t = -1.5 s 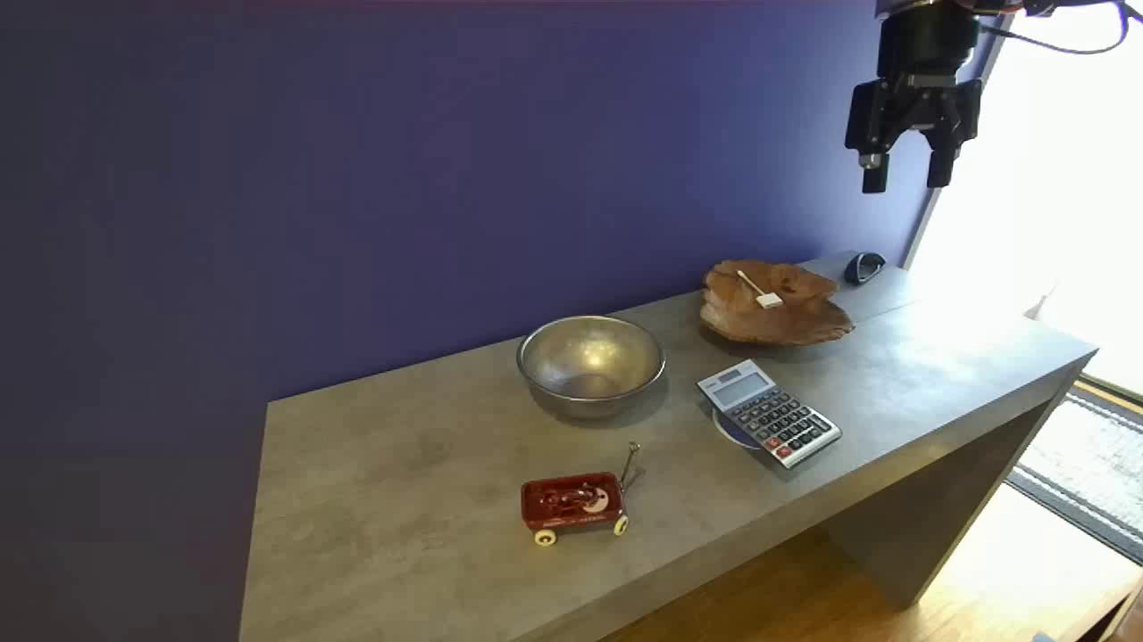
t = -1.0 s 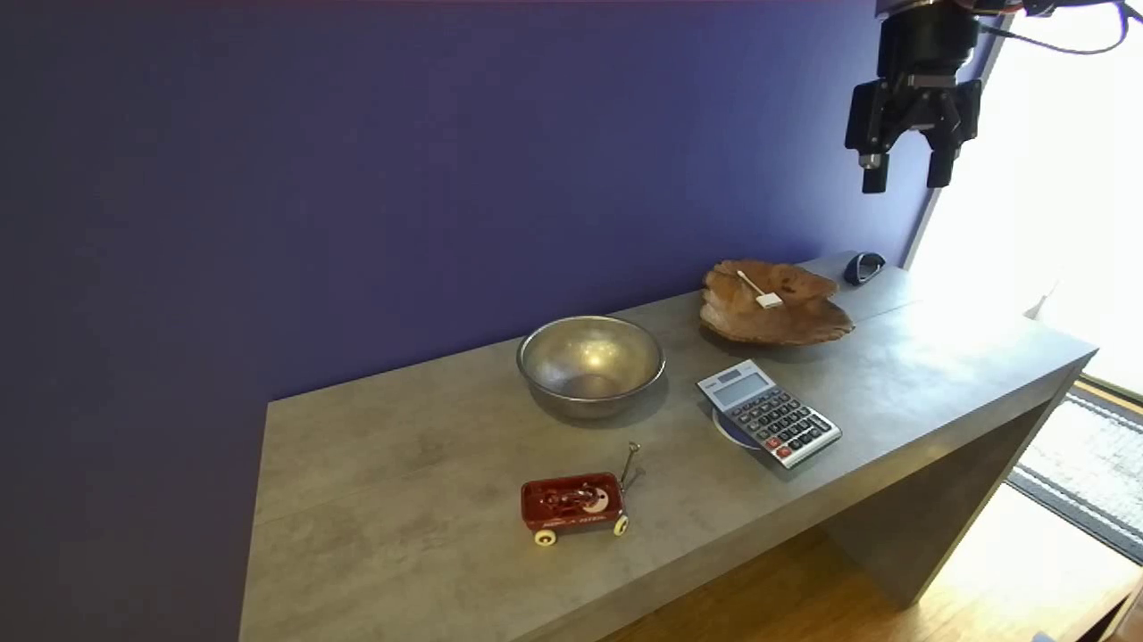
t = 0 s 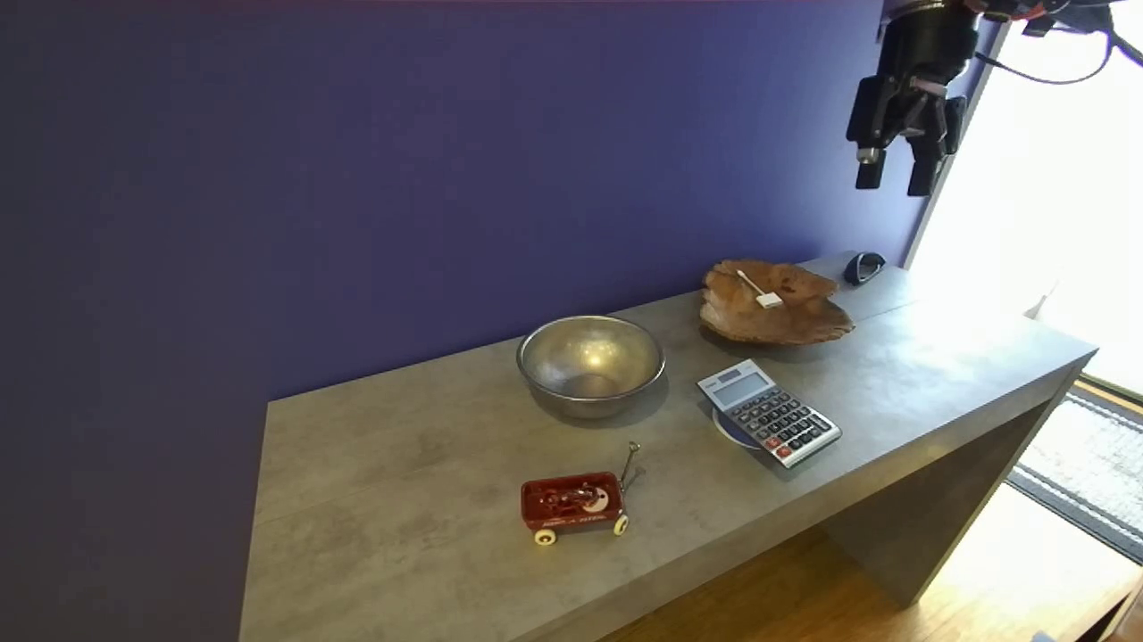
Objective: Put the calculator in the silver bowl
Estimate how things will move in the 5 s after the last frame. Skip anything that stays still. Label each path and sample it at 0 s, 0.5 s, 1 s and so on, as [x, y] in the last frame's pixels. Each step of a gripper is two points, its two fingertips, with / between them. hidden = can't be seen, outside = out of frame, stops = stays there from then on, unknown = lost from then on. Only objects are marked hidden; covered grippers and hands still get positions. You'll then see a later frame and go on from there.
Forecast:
gripper: [917, 195]/[868, 190] [940, 284]/[903, 272] [953, 323]/[917, 316] [920, 343]/[908, 320] [916, 389]/[921, 360] [875, 368]/[872, 324] [859, 388]/[855, 333] [851, 403]/[851, 351] [834, 426]/[837, 381] [827, 432]/[828, 391] [817, 439]/[817, 421]

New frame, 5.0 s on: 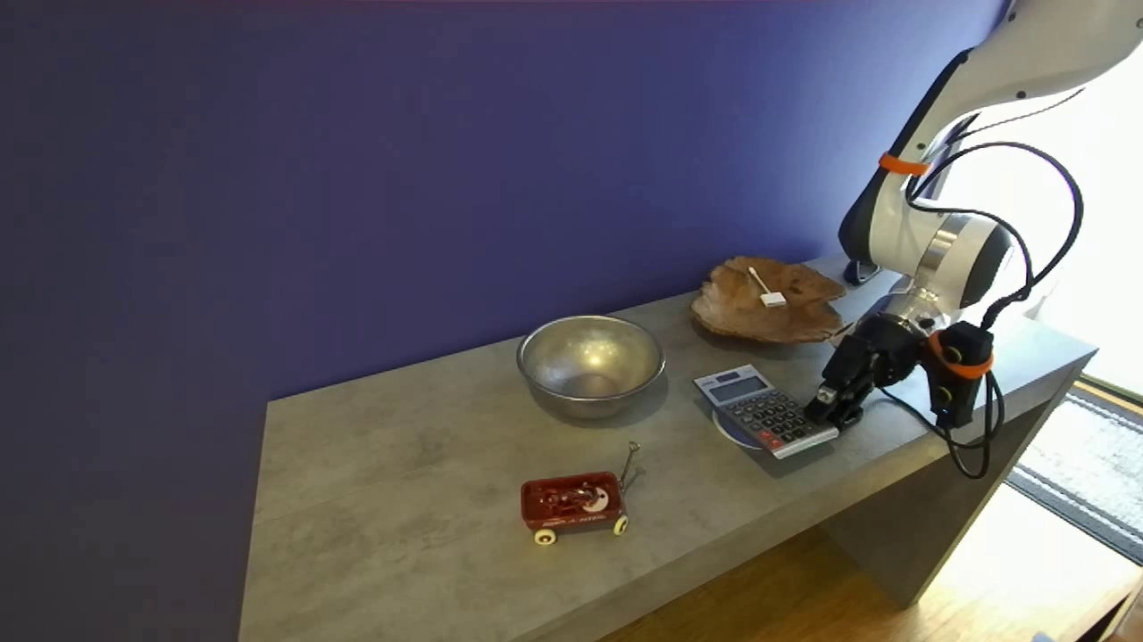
silver calculator: [766, 410] [772, 395] [779, 380] [764, 345] [706, 284] [680, 282] [667, 295] [652, 304] [641, 303] stops
gripper: [817, 439]/[817, 421] [813, 435]/[814, 426] [826, 409]/[827, 399] [828, 375]/[829, 366] [743, 291]/[739, 281] [732, 303]/[726, 296] [695, 323]/[688, 318] [692, 325]/[684, 321] [686, 310]/[677, 308] [677, 303]/[669, 300] [670, 299]/[660, 296]

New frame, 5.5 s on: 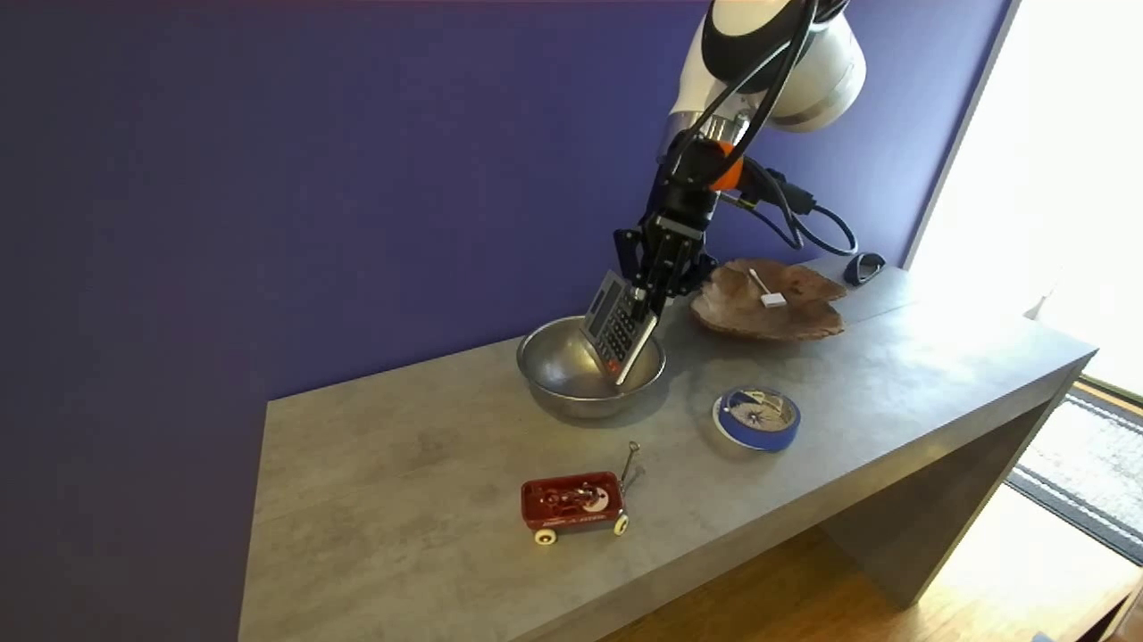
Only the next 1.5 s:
silver calculator: [618, 326] [615, 336] [612, 347] [609, 357]
gripper: [651, 323]/[640, 321] [642, 336]/[632, 334] [658, 349]/[638, 345] [679, 322]/[625, 316]

